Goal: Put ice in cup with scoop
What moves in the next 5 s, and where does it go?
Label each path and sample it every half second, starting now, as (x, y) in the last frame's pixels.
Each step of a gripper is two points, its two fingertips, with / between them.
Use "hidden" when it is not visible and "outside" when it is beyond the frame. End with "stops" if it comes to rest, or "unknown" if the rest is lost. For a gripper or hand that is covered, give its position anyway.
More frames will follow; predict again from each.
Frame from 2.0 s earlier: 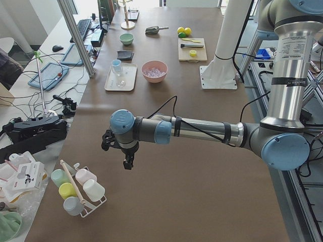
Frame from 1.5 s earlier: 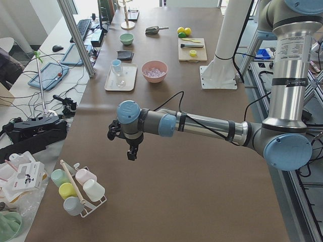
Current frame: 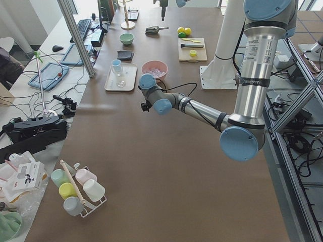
metal scoop: (154, 30) (154, 30) (154, 30) (154, 30) (154, 30) (154, 30) (154, 30) (154, 30) (154, 28) (154, 26) (152, 22)
robot's left gripper: (148, 111)/(161, 106) (154, 102)/(166, 98) (155, 96)/(167, 94) (157, 93)/(169, 92) (156, 89)/(168, 89) (154, 85)/(166, 87) (152, 85)/(163, 87) (151, 86)/(162, 86) (152, 86)/(163, 86) (153, 86)/(164, 84) (154, 85)/(165, 83)
robot's right gripper: (167, 24)/(168, 21) (168, 29)/(169, 25) (168, 32)/(169, 28) (168, 34)/(169, 31) (168, 34)/(169, 30) (170, 33)/(171, 30) (171, 35)/(171, 32) (171, 34)/(171, 33) (171, 33)/(171, 32) (171, 28)/(170, 27) (168, 23)/(167, 22)

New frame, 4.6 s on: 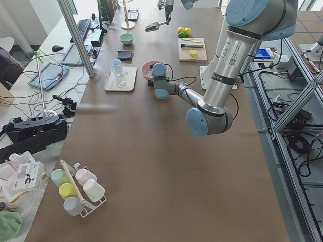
metal scoop: (154, 26) (152, 22) (150, 19) (150, 22) (152, 29) (153, 35) (154, 40) (154, 46) (154, 51) (156, 54) (158, 57)
robot's right gripper: (171, 27)/(170, 26) (168, 22)/(167, 21) (164, 17)/(163, 16) (159, 16)/(157, 15) (158, 20)/(156, 19) (159, 24)/(157, 24) (162, 27)/(159, 27) (161, 32)/(158, 32) (159, 36)/(156, 35) (160, 39)/(157, 39) (162, 42)/(160, 42)

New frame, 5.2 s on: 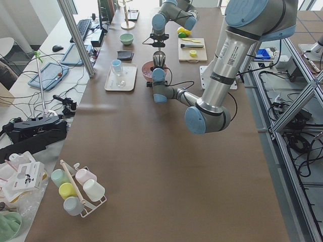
metal scoop: (159, 58) (159, 60) (158, 60) (156, 61) (155, 62) (155, 63) (154, 64) (155, 63) (156, 63) (152, 58) (149, 54)
robot's right gripper: (163, 43)/(161, 43) (163, 45)/(161, 45) (163, 47)/(160, 47) (163, 49)/(160, 49) (162, 51)/(159, 50) (161, 53)/(158, 53) (160, 57)/(158, 56) (163, 59)/(160, 59) (163, 59)/(160, 58) (160, 55)/(158, 55) (158, 52)/(156, 52)

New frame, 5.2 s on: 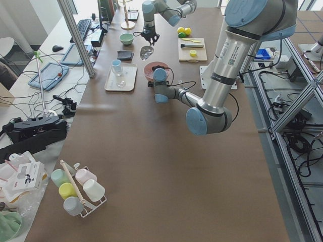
metal scoop: (147, 51) (134, 40) (126, 41) (124, 42) (123, 43) (122, 44) (121, 45) (121, 46) (121, 46) (125, 38) (132, 25)
robot's left gripper: (152, 86)/(164, 86) (153, 87)/(164, 87) (156, 85)/(167, 85) (156, 88)/(168, 88) (151, 85)/(164, 83) (140, 92)/(154, 88) (129, 113)/(140, 103) (123, 141)/(131, 126) (128, 164)/(132, 146) (134, 172)/(135, 154) (133, 180)/(134, 162)
robot's right gripper: (156, 47)/(154, 47) (150, 37)/(148, 36) (142, 36)/(140, 36) (139, 35)/(137, 35) (138, 35)/(136, 35) (136, 35)/(134, 34) (135, 35)/(132, 34) (134, 36)/(132, 35) (133, 35)/(131, 35) (134, 34)/(132, 33) (143, 25)/(142, 23)

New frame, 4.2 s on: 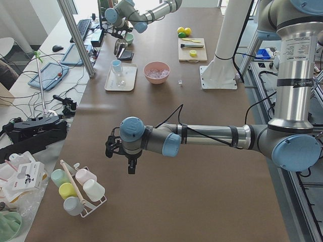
metal scoop: (121, 46) (128, 34) (135, 21) (142, 12) (151, 10) (152, 12) (154, 14) (154, 15) (155, 17) (155, 19) (155, 21)
robot's left gripper: (131, 168)/(134, 150) (134, 175)/(135, 157) (133, 181)/(134, 163) stops
robot's right gripper: (133, 35)/(131, 35) (136, 31)/(134, 30) (149, 22)/(148, 21) (162, 17)/(161, 16) (169, 18)/(169, 17) (171, 21)/(171, 20) (172, 22)/(172, 21) (172, 23)/(172, 22) (173, 24)/(173, 23) stops

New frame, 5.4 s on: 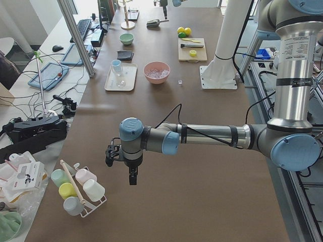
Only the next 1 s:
robot's right gripper: (170, 23)/(170, 20) (167, 14)/(167, 10) (169, 8)/(168, 4)

